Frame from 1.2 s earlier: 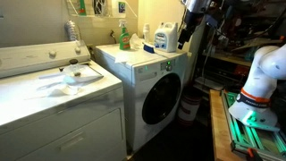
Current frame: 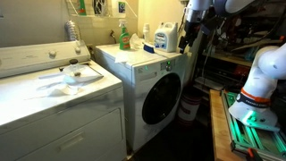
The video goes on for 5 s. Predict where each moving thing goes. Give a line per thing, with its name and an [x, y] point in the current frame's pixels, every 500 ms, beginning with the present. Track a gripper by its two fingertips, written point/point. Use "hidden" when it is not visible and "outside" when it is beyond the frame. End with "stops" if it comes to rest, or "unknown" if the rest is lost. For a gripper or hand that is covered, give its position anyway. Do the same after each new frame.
gripper: [189, 46]/[182, 52] [189, 57]/[181, 63] [182, 65]/[175, 70] [182, 65]/[174, 70] [178, 69]/[174, 72] [172, 73]/[171, 73] [167, 74]/[167, 74] [165, 74]/[165, 74] [163, 73]/[163, 74] [163, 75]/[163, 75] [172, 70]/[168, 72]

